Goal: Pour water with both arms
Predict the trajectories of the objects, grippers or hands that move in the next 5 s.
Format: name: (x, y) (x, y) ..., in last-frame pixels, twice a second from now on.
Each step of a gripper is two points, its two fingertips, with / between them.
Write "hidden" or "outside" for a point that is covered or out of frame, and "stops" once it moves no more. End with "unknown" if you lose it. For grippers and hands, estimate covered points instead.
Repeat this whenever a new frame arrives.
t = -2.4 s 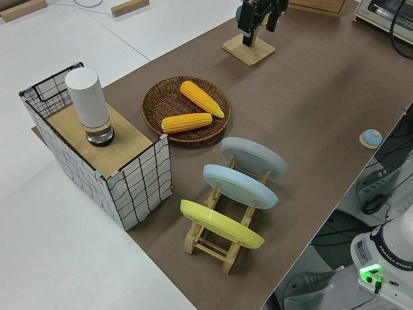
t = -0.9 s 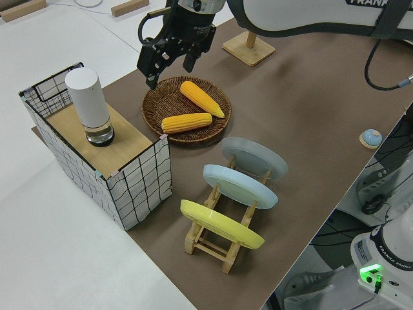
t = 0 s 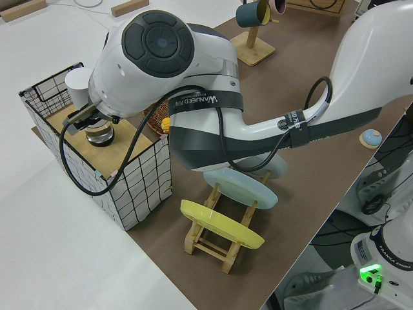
white and clear water bottle: (91, 108) (90, 107) (89, 106) (87, 102) (89, 80) (132, 45) (170, 32) (202, 40) (235, 48) (248, 56) (257, 63)
pink mug: (276, 3) hidden hidden hidden hidden hidden hidden hidden (295, 96) stops
robot's left gripper: (116, 102)/(80, 124) (106, 96)/(72, 117) (100, 96)/(74, 113) (94, 92)/(73, 107) (95, 67)/(73, 82) (138, 19)/(119, 32) (175, 20)/(158, 33) (213, 31)/(198, 43) (241, 44)/(228, 56) (252, 59)/(240, 70) (256, 62)/(244, 73)
robot's right gripper: outside outside outside outside outside outside (342, 20)/(341, 21) (326, 61)/(325, 61) (309, 88)/(308, 88) (308, 87)/(303, 88) (319, 62)/(301, 60)

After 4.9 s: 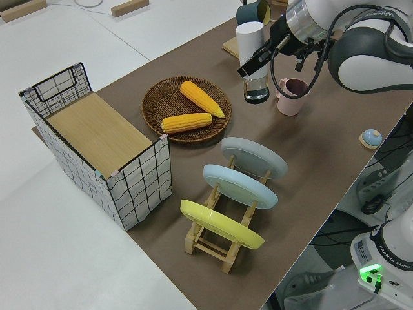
white and clear water bottle: (254, 63) (277, 63) (300, 63) (318, 64) (326, 69) (334, 75) (324, 83) (322, 88) (323, 91) (324, 93) (325, 96)
robot's left gripper: (255, 61)/(242, 72) (274, 60)/(262, 71) (302, 59)/(290, 68) (321, 63)/(309, 72) (334, 67)/(322, 76) (334, 75)/(323, 84) (323, 83)/(313, 92) (320, 88)/(310, 97) (325, 91)/(315, 100) (326, 97)/(316, 106) (325, 97)/(315, 105)
robot's right gripper: (316, 67)/(299, 66) (354, 5)/(334, 5) outside outside outside stops

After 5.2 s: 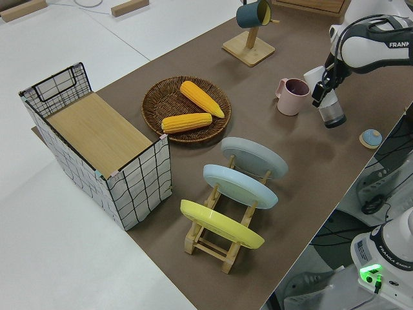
white and clear water bottle: (325, 97) (326, 96) (326, 95) (327, 94) (327, 93) (328, 91) (330, 89) (331, 89) (331, 89) (330, 89) (327, 88)
robot's left gripper: (325, 97)/(315, 106) (326, 98)/(317, 106) (327, 97)/(317, 105) (327, 95)/(317, 103) (328, 94)/(318, 102) (328, 92)/(318, 99) (331, 89)/(321, 97) (331, 90)/(322, 98) (331, 90)/(322, 97) (330, 88)/(320, 96) (326, 89)/(316, 98)

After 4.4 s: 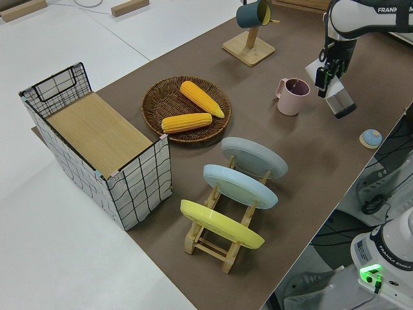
white and clear water bottle: (331, 89) (327, 89) (327, 88) (319, 90) (306, 89) (269, 66) (232, 43) (189, 30) (140, 38) (120, 66) (104, 88)
robot's left gripper: (331, 89)/(321, 97) (326, 89)/(317, 97) (326, 89)/(316, 97) (325, 90)/(316, 99) (306, 90)/(297, 100) (272, 83)/(263, 93) (240, 44)/(230, 55) (181, 22)/(169, 33) (139, 31)/(121, 46) (119, 66)/(98, 83) (109, 85)/(87, 100)

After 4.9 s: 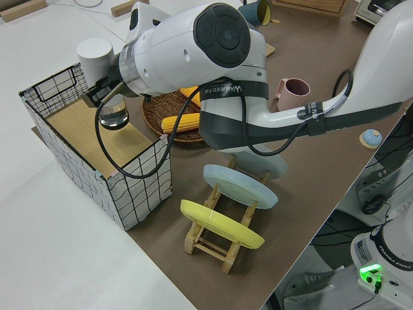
white and clear water bottle: (105, 86) (102, 96) (98, 105) (97, 110) stops
robot's left gripper: (111, 79)/(89, 95) (103, 94)/(82, 110) (103, 97)/(82, 113) (103, 102)/(82, 117) (106, 95)/(75, 117) (101, 91)/(68, 115) (106, 82)/(73, 111) (115, 92)/(82, 122) (135, 79)/(102, 109) (168, 71)/(137, 98) (204, 41)/(179, 63)

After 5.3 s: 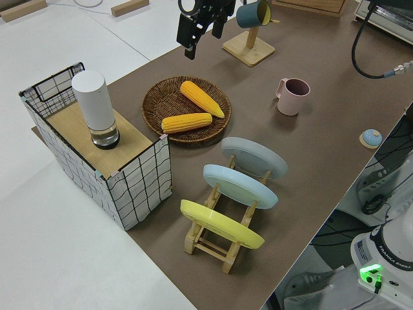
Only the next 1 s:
robot's left gripper: (220, 35)/(195, 52) (245, 26)/(221, 38) (261, 21)/(237, 32)

